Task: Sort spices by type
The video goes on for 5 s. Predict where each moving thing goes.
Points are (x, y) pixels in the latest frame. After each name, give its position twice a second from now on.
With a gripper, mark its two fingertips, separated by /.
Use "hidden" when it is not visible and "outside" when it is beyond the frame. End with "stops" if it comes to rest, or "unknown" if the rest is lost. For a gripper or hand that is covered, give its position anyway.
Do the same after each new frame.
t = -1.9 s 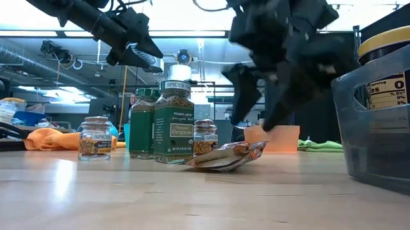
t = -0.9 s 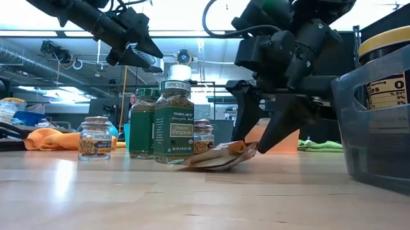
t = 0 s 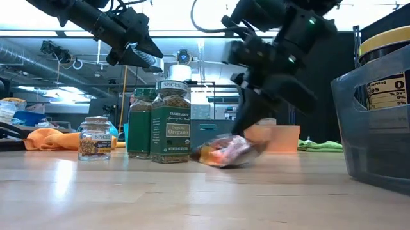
orange foil packet: (227, 151) (233, 153) (234, 152) (234, 152) (237, 149) (228, 129) (211, 104) (208, 107) hidden hidden hidden
gray plastic bin: (207, 135) (207, 135) (207, 135) (207, 135) (207, 135) (207, 135) (207, 135) (206, 135) (202, 135) (199, 135) (199, 135)
robot's right gripper: (233, 133)/(233, 133) (224, 110)/(225, 111) (218, 116)/(226, 126) (220, 152)/(227, 157) (226, 155)/(226, 155) (223, 113)/(223, 113) (210, 79)/(211, 79) (211, 108)/(211, 108) (200, 111)/(202, 112) (200, 108)/(205, 110) (195, 54)/(196, 61)

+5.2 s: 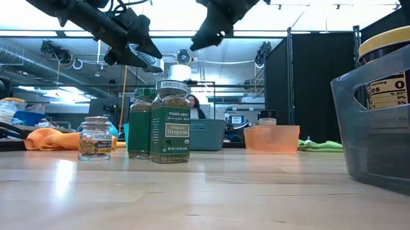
oregano bottle with white-labelled cap: (170, 122) (170, 122) (170, 122) (170, 122) (172, 122) (173, 122) (172, 122) (168, 115) (166, 89) (165, 68) hidden
robot's right gripper: (193, 38)/(191, 47) (178, 33)/(173, 48) (173, 36)/(166, 57) (167, 50)/(158, 69) (164, 64)/(157, 82) (171, 84)/(166, 95) (175, 99)/(172, 105) (168, 94)/(166, 100) (165, 78)/(163, 86) (171, 35)/(171, 47) (180, 51)/(183, 54)

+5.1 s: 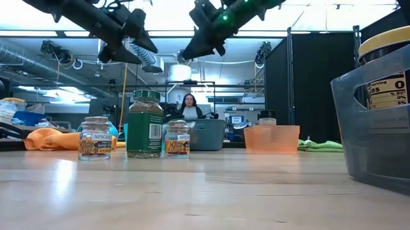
oregano bottle with white-labelled cap: hidden hidden hidden hidden hidden hidden hidden (160, 95) (160, 65) (160, 55) (161, 46)
robot's left gripper: (142, 62)/(157, 51) (130, 56)/(146, 46) (127, 58)/(143, 49) (125, 62)/(142, 53) (120, 65)/(138, 58) (119, 67)/(136, 60) (118, 68)/(136, 61) (128, 63)/(143, 52) (143, 46)/(152, 30) (146, 38)/(153, 22) (148, 45)/(155, 29)
robot's right gripper: (182, 54)/(185, 56) (181, 54)/(184, 57) (152, 76)/(160, 76) (143, 109)/(146, 106) (151, 127)/(148, 123) (152, 142)/(148, 136) (153, 142)/(151, 137) (155, 95)/(158, 95) (158, 57)/(162, 60) (165, 43)/(169, 47) (162, 41)/(165, 44)

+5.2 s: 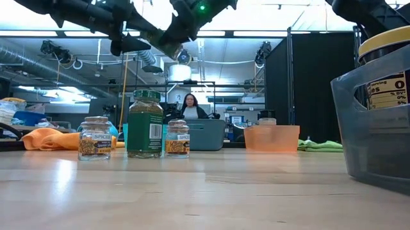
robot's left gripper: (151, 47)/(157, 31) (153, 42)/(157, 25) (156, 44)/(159, 30) (157, 43)/(160, 31) (155, 47)/(159, 36) (148, 75)/(156, 72) (149, 104)/(159, 104) (140, 118)/(150, 119) (143, 122)/(154, 123) (145, 117)/(159, 119) (178, 80)/(181, 67)
robot's right gripper: (161, 40)/(164, 44) (162, 42)/(165, 45) (162, 41)/(164, 44) (162, 41)/(164, 45) (162, 43)/(167, 47) (177, 42)/(180, 46) (185, 36)/(188, 40) (187, 38)/(190, 42) (188, 38)/(190, 43) (192, 28)/(194, 33) outside

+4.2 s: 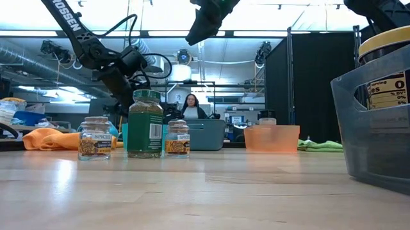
green-capped spice bottle: (145, 124) (145, 124) (145, 124) (145, 124) (145, 124) (145, 124) (145, 124) (145, 124) (155, 114) (165, 105) (149, 99)
small glass saffron jar: (177, 139) (177, 139) (177, 139) (177, 139) (177, 139) (177, 139) (177, 139) (177, 139) (184, 139) (188, 139) (188, 139)
robot's left gripper: (142, 123)/(155, 124) (153, 109)/(165, 110) (176, 51)/(172, 31) (167, 45)/(155, 27) (169, 76)/(164, 61) (161, 87)/(160, 74) (161, 96)/(161, 87) (159, 105)/(160, 99) (161, 101)/(162, 97) (174, 91)/(180, 86) (145, 84)/(154, 81)
robot's right gripper: (188, 38)/(190, 43) (199, 12)/(201, 18) outside outside outside stops

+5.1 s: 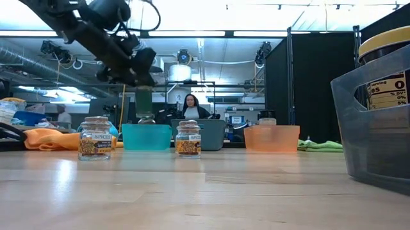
green-capped spice bottle: (144, 98) (144, 108) (144, 118) (144, 128) stops
small glass saffron jar: (188, 139) (188, 139) (188, 139) (188, 139) (188, 139) (188, 139) (188, 139) (188, 139) (188, 139) (190, 139) (211, 119)
robot's left gripper: (143, 86)/(153, 84) (143, 110)/(153, 110) (142, 116)/(153, 116) (142, 116)/(157, 116) (158, 92)/(171, 88) (167, 68)/(170, 57) (184, 78)/(180, 68) (199, 101)/(194, 94) (197, 132)/(193, 132) (196, 138)/(195, 140) (212, 118)/(216, 117)

